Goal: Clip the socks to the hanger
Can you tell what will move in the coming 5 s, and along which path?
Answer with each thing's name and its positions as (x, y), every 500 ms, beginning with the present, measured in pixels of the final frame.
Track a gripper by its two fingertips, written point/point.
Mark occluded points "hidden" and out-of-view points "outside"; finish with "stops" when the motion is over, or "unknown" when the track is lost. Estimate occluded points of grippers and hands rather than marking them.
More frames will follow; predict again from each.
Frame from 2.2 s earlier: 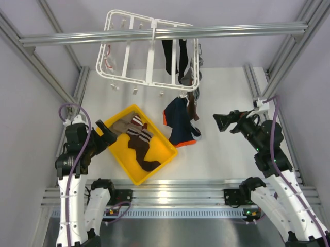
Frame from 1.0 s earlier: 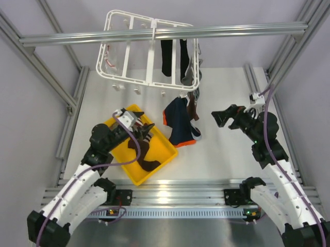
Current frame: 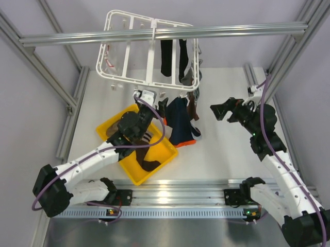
robot's left gripper: (153, 93)/(167, 98) (156, 91)/(166, 94) (162, 95)/(165, 96) (163, 96)/(165, 97) (163, 96)/(165, 97) (163, 96)/(165, 98) (163, 97)/(165, 98) (162, 96)/(165, 98) (160, 96)/(166, 102) (154, 100)/(163, 108) (142, 129)/(146, 138)
robot's right gripper: (212, 105)/(227, 104) (206, 103)/(220, 99) (190, 107)/(201, 99) (176, 101)/(181, 96) (173, 97)/(177, 93) (167, 98)/(172, 93) (162, 98)/(170, 91) (159, 94)/(166, 89) (162, 91)/(163, 91) (164, 90)/(164, 90) (166, 90)/(166, 89)

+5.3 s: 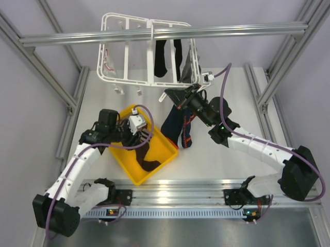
brown sock with striped cuff: (144, 152) (144, 152) (144, 152) (144, 152) (144, 152) (147, 150) (149, 147) (151, 132) (153, 122) (155, 120) (156, 118)
robot's left gripper: (139, 137)/(143, 144) (142, 135)/(147, 141) (146, 135)/(146, 135) (149, 134)/(152, 137) (145, 137)/(148, 139) (150, 135)/(150, 135) (148, 136)/(148, 136) (150, 121)/(150, 121) (151, 114)/(151, 114) (153, 109)/(153, 109) (155, 107)/(155, 107)

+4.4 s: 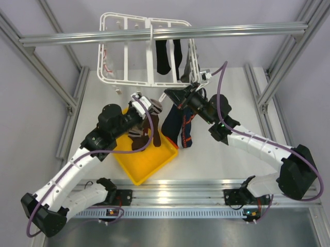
brown sock with striped cuff: (154, 121) (156, 118) (157, 117) (156, 116) (156, 115) (157, 114) stops
robot's left gripper: (153, 109)/(153, 109) (155, 107)/(155, 107) (155, 105)/(155, 105) (154, 103)/(154, 103) (155, 101)/(155, 101) (155, 101)/(155, 101) (156, 105)/(156, 105) (152, 104)/(157, 109) (119, 103)/(133, 106) (123, 109)/(136, 113) (128, 96)/(143, 103)
robot's right gripper: (165, 90)/(166, 90) (165, 91)/(165, 91) (165, 91)/(165, 91) (165, 91)/(165, 90) (164, 91)/(164, 91) (160, 96)/(165, 95) (159, 98)/(166, 95) (164, 96)/(171, 94) (166, 98)/(173, 95) (162, 102)/(169, 97) (157, 102)/(166, 94)

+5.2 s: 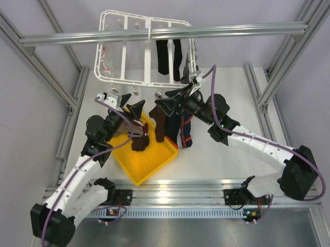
brown sock with striped cuff: (158, 116) (159, 116) (158, 116) (154, 113) (150, 110) (159, 114) (164, 116) stops
robot's left gripper: (131, 94)/(144, 100) (130, 92)/(143, 98) (135, 90)/(142, 93) (137, 95)/(141, 97) (139, 96)/(142, 98) (140, 97)/(143, 100) (142, 98)/(145, 101) (146, 99)/(149, 101) (147, 99)/(150, 102) (147, 99)/(150, 102) (145, 100)/(153, 109)
robot's right gripper: (155, 100)/(165, 93) (152, 99)/(161, 92) (152, 99)/(160, 93) (149, 97)/(155, 91) (146, 98)/(152, 90) (158, 97)/(163, 91) (169, 99)/(172, 92) (151, 106)/(155, 97) (145, 100)/(150, 92) (144, 95)/(146, 92) (146, 90)/(146, 90)

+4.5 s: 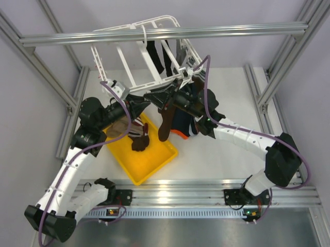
brown sock with striped cuff: (138, 140) (138, 140) (138, 140) (138, 140) (138, 140) (140, 140) (145, 142) (150, 150) (145, 159) (142, 161) (141, 157)
robot's left gripper: (147, 99)/(150, 102) (144, 100)/(153, 109) (140, 112)/(149, 121) (139, 135)/(144, 143) (139, 141)/(144, 149) (142, 143)/(144, 148) (151, 139)/(151, 139) (152, 142)/(152, 142) (145, 160)/(145, 160) (142, 151)/(144, 158) (140, 141)/(145, 145)
robot's right gripper: (144, 95)/(146, 92) (146, 90)/(146, 90) (148, 90)/(148, 89) (150, 89)/(150, 88) (151, 88)/(151, 88) stops

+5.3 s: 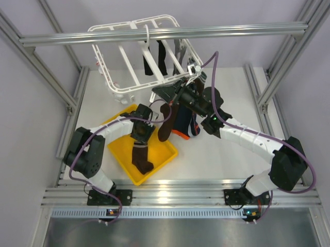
brown sock with striped cuff: (141, 157) (143, 159) (143, 160) (143, 160) (143, 160) (143, 160) (144, 158) (149, 148) (148, 150) (142, 155) (140, 157)
robot's left gripper: (139, 140)/(146, 143) (149, 145)/(149, 145) (147, 144)/(151, 152) (147, 150)/(148, 152) (151, 141)/(151, 141) (144, 148)/(147, 154) (144, 154)/(145, 157) (150, 140)/(150, 140) (140, 162)/(140, 162) (141, 157)/(141, 162) (142, 153)/(146, 160)

